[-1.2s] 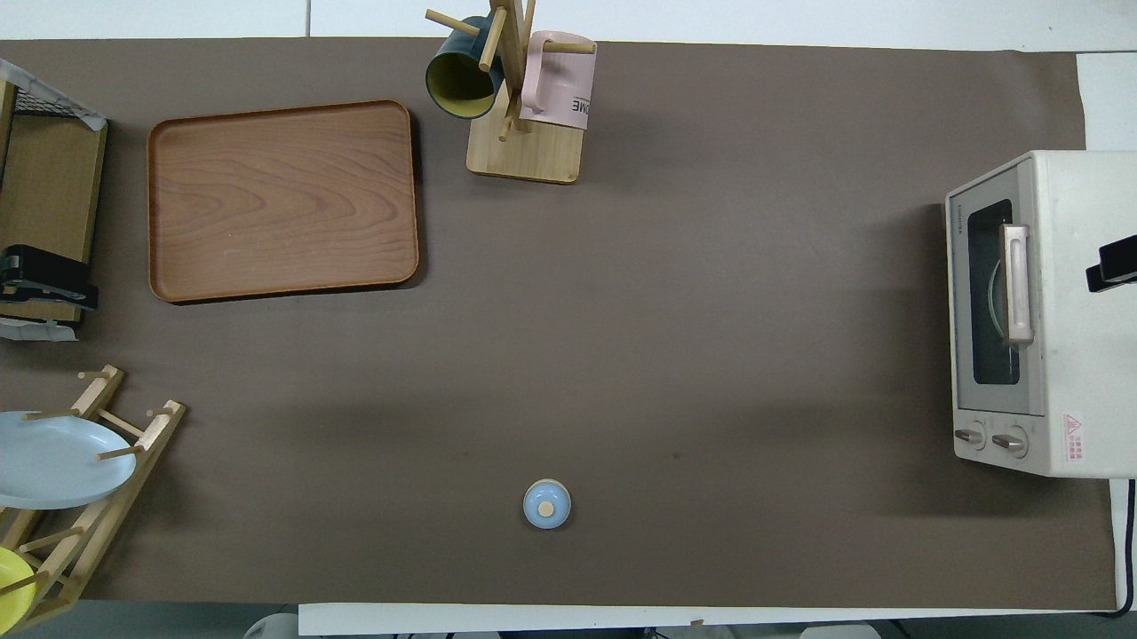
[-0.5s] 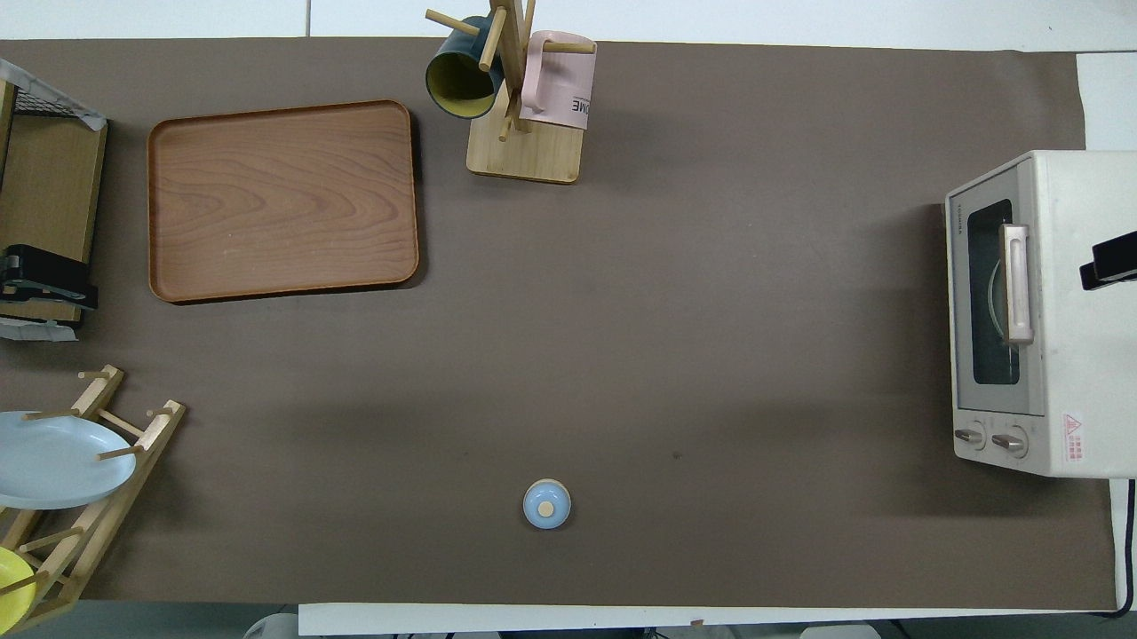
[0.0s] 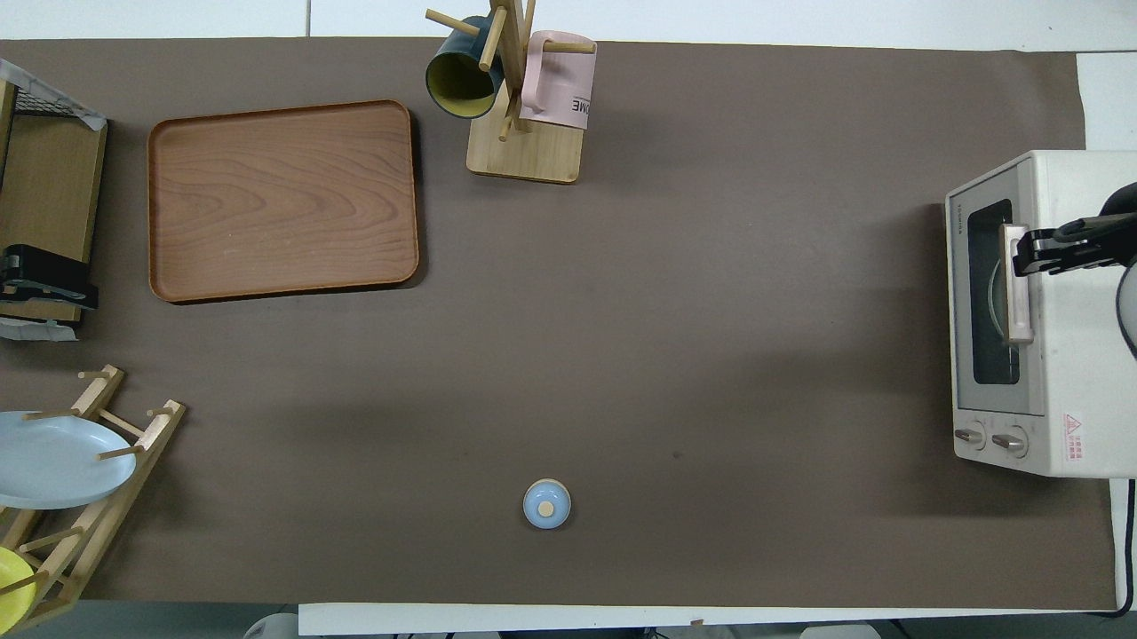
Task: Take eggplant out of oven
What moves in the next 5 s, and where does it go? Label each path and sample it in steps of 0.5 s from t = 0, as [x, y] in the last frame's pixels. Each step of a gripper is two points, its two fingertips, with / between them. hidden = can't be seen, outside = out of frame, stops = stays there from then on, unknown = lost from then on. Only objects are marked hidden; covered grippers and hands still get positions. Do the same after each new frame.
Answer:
oven door with glass window: [995, 289] [993, 289] [968, 290] [905, 298] stops
pale green plate: hidden hidden hidden [1020, 312] [1020, 312] hidden hidden hidden [581, 335] [565, 334] [554, 334]
dark purple eggplant: hidden hidden hidden hidden hidden hidden hidden hidden [602, 335] [585, 335] [572, 335]
robot's left gripper: [85, 296]/outside [85, 296]/outside [85, 296]/outside [85, 296]/outside [85, 296]/outside [85, 296]/outside [85, 296]/outside [85, 297]/outside [87, 301]/outside [90, 302]/outside [238, 274]/[153, 290]
robot's right gripper: [1053, 261]/[1020, 264] [1031, 276]/[1030, 276] [954, 270]/[953, 270] [836, 273]/[835, 273] [815, 252]/[798, 250] [954, 279]/[901, 271] [940, 288]/[911, 285] [870, 274]/[869, 274] [599, 301]/[598, 301] [503, 307]/[495, 303] [674, 248]/[635, 236]

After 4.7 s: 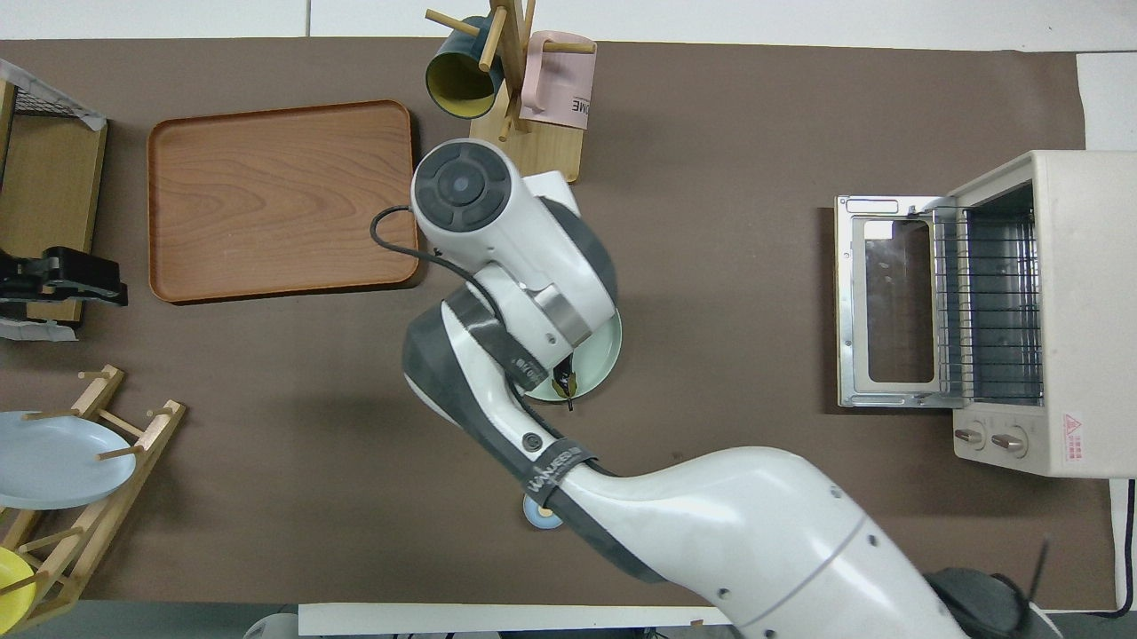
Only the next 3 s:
oven door with glass window: [897, 302] [897, 302] [897, 302] [897, 302] [921, 295] [993, 289] [995, 289]
dark purple eggplant: [572, 335] [572, 335] [572, 335] hidden [510, 275] [284, 199] [276, 200]
robot's left gripper: [112, 295]/[16, 310] [388, 271]/[316, 292] [553, 300]/[489, 317] [603, 317]/[549, 331] [537, 290]/[517, 297] [278, 195]/[256, 198] [282, 196]/[255, 200]
robot's right gripper: [522, 271]/[491, 258] [771, 264]/[752, 260] [822, 287]/[820, 286] [831, 287]/[830, 287] [863, 278]/[862, 278] [1021, 276]/[1009, 276] outside/[1088, 271]

